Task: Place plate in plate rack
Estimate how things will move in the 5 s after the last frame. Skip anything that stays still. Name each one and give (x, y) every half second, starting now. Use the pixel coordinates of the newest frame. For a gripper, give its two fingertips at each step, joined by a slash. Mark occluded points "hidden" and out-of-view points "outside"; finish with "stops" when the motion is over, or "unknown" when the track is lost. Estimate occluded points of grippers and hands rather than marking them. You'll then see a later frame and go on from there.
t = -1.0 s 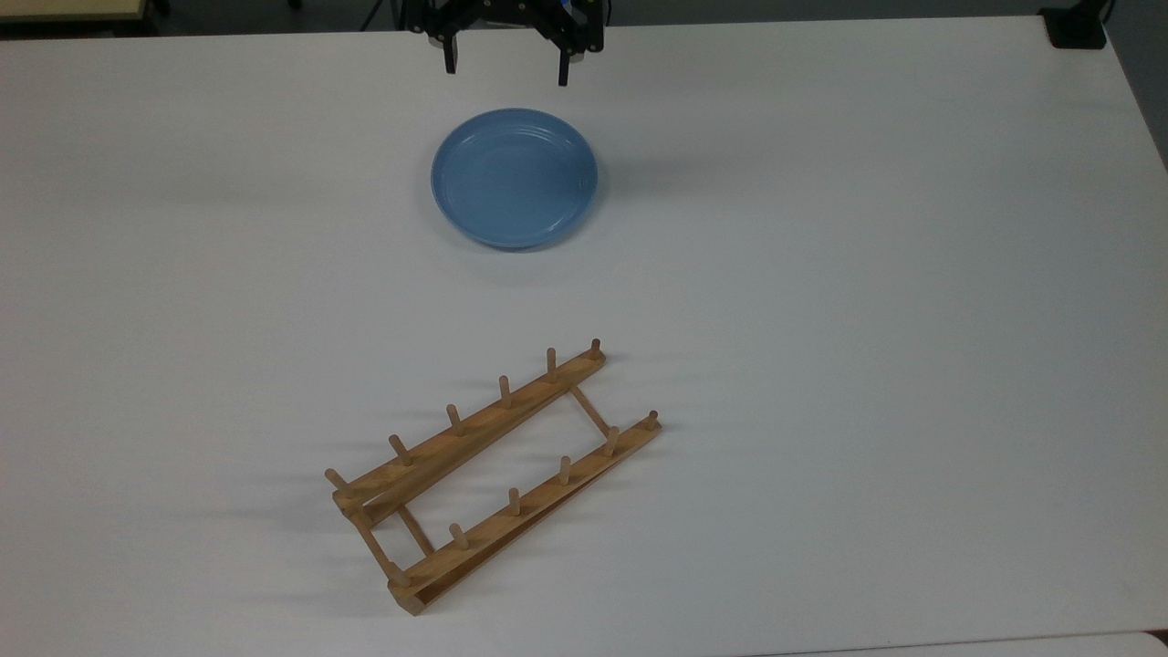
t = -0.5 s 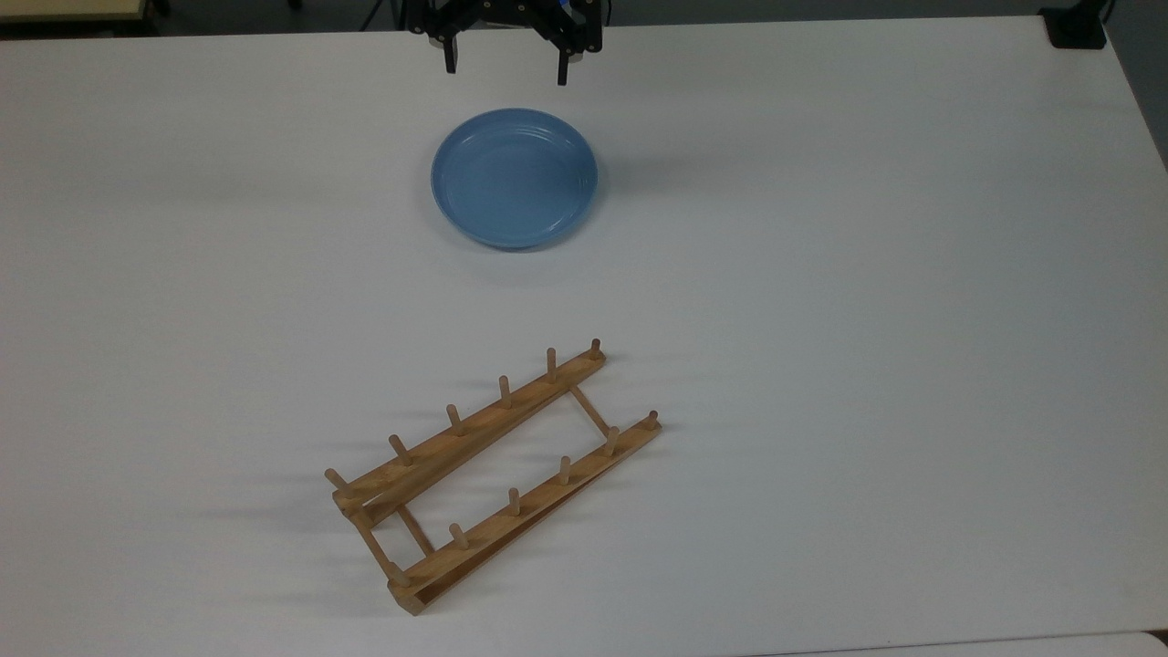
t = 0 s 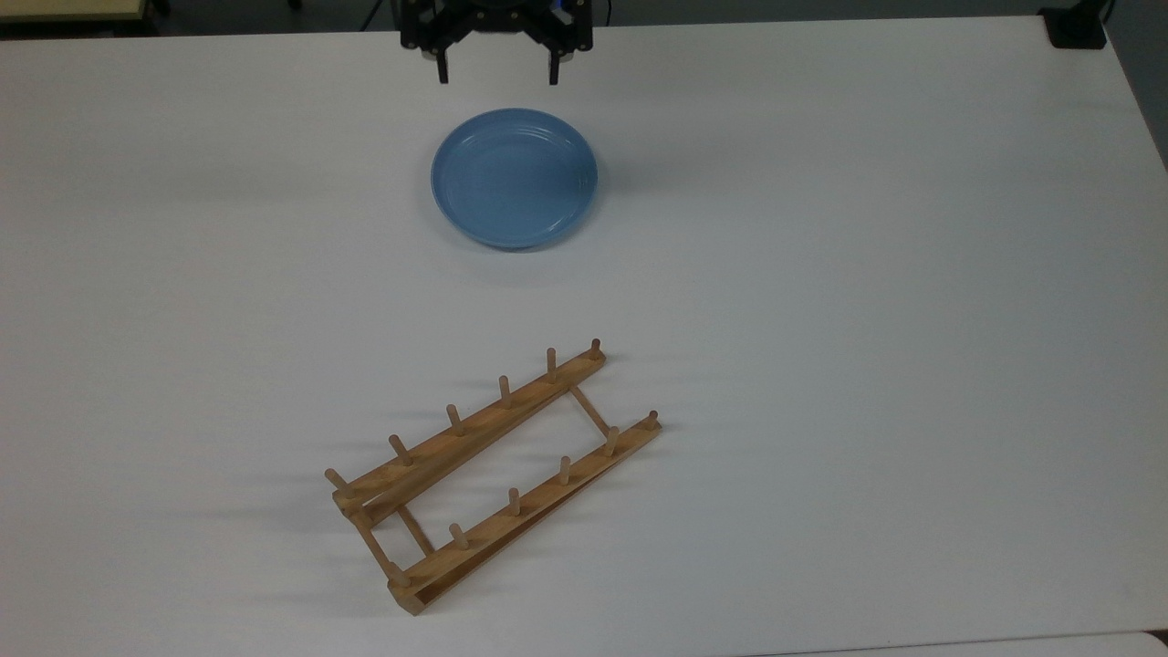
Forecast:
blue plate: (515, 179) (515, 179) (515, 179) (515, 179) (515, 183) (521, 211) (533, 226) (564, 251) (549, 304) (536, 384) (514, 418)
gripper: (449, 73)/(549, 75) (417, 150)/(501, 138) (425, 190)/(479, 179) (434, 204)/(464, 197) (437, 214)/(463, 208) (443, 223)/(449, 222) (445, 221)/(449, 220) (460, 209)/(466, 209) (437, 233)/(442, 236) (436, 306)/(441, 309) (426, 333)/(431, 336)

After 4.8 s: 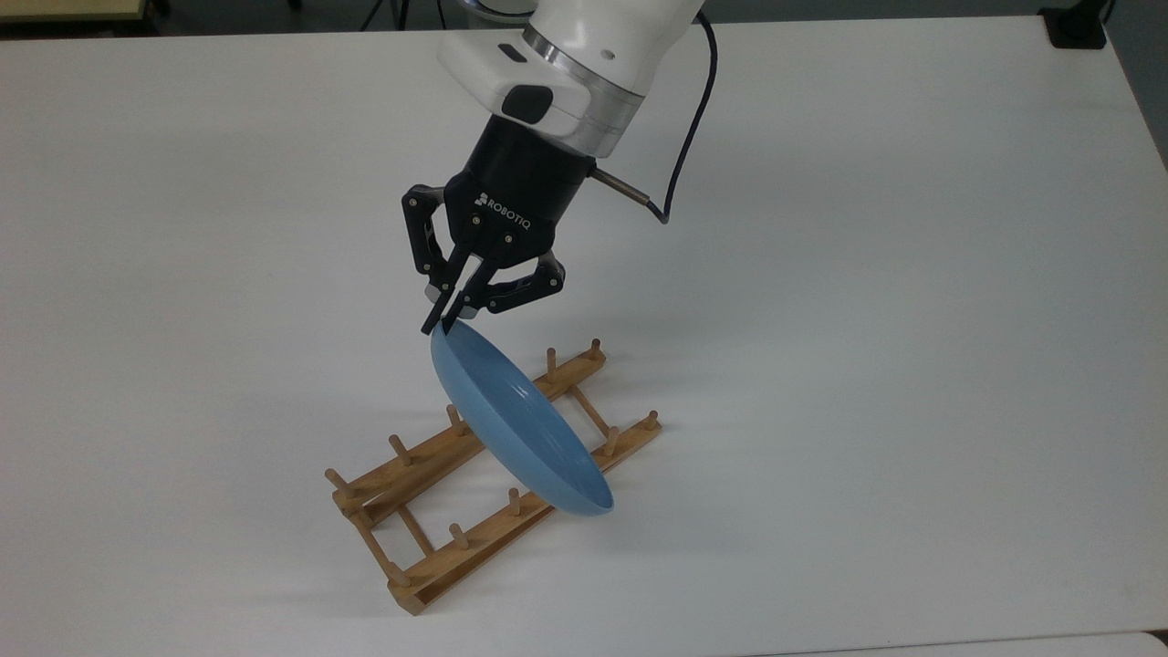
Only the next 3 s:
blue plate: (520, 416) (503, 421) (497, 426) stops
gripper: (430, 331)/(435, 334) (416, 336)/(421, 339) (412, 343)/(417, 345) (409, 348)/(430, 360) (400, 315)/(490, 370) (472, 232)/(570, 275) (476, 88)/(580, 101)

